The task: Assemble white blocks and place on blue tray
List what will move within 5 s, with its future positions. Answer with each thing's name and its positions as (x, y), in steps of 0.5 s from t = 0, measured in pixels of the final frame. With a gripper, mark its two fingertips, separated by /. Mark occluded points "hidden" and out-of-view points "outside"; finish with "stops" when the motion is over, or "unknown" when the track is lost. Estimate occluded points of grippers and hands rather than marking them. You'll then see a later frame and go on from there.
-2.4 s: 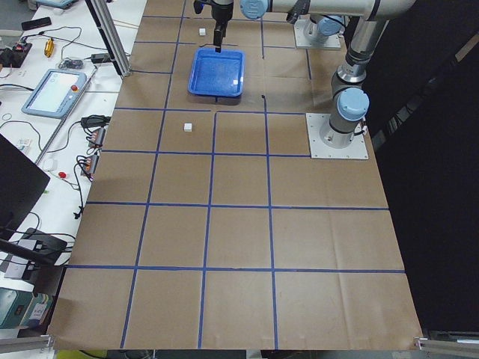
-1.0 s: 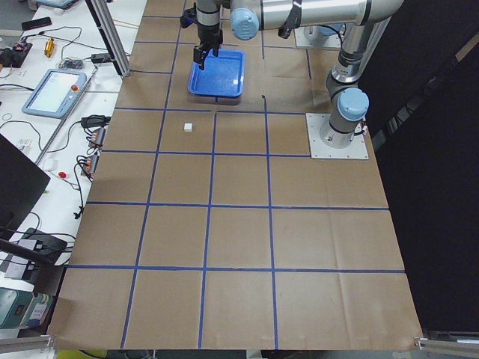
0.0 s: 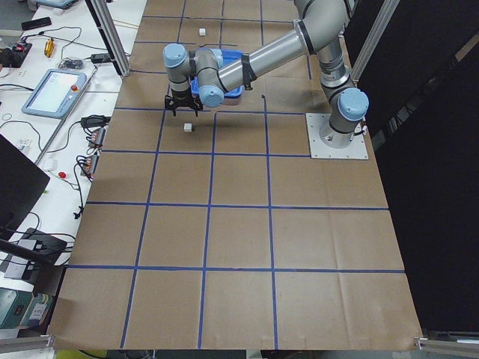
small white block: (188, 127) (188, 127) (188, 127) (189, 127) (189, 113) (193, 97) (211, 75) (217, 73) (222, 73) stops
robot's left gripper: (178, 117)/(197, 117) (183, 126)/(202, 127) (185, 129)/(201, 129) (186, 127)/(194, 128) (187, 109)/(194, 109) (199, 81)/(206, 81) (212, 75)/(218, 75) (218, 76)/(224, 76) (220, 75)/(226, 75) stops
robot's right gripper: outside outside outside outside (214, 0)/(198, 2) (212, 13)/(196, 14) (209, 23)/(194, 23) (211, 29)/(196, 30) (212, 32)/(199, 33) (210, 33)/(200, 34) (208, 34)/(202, 34)

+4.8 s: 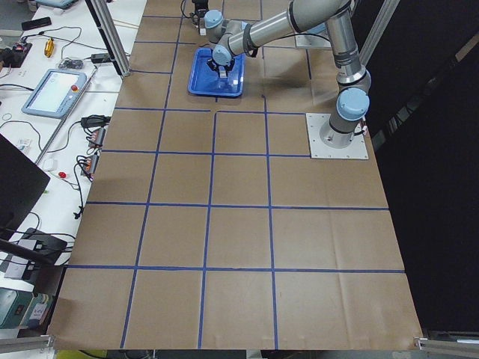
small white block: (202, 32) (200, 26) (198, 19) (208, 19) (213, 30) (217, 43) (221, 56) (222, 62) (224, 66) (226, 69) (226, 70)
robot's left gripper: (221, 76)/(228, 76) (216, 74)/(230, 73) (213, 64)/(229, 63) (222, 56)/(240, 52) (226, 51)/(245, 45) (226, 50)/(240, 39) (228, 51)/(234, 38) (230, 50)/(233, 37) (232, 51)/(234, 37) stops
robot's right gripper: (209, 33)/(201, 34) (207, 32)/(201, 33) (203, 23)/(197, 23) (211, 22)/(205, 21) (222, 31)/(216, 31) (224, 47)/(218, 46) (225, 59)/(219, 58) (227, 65)/(220, 64) (227, 69)/(221, 68) (230, 71)/(223, 71) (231, 72)/(224, 71)

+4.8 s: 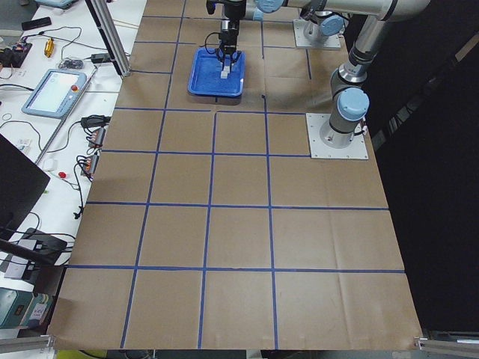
robot's right gripper: (231, 72)/(224, 71) (230, 72)/(224, 71) (229, 72)/(223, 71) (229, 72)/(223, 72) (229, 72)/(223, 72) (229, 73)/(223, 72) (229, 72)/(223, 72) (229, 72)/(222, 71) (232, 70)/(217, 69) (227, 66)/(212, 63) (218, 51)/(205, 47)

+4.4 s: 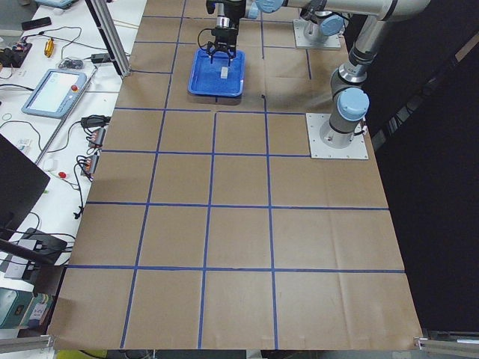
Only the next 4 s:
robot's right gripper: (228, 67)/(212, 64) (220, 53)/(205, 50) (213, 34)/(205, 27) (218, 12)/(218, 3) outside outside outside stops

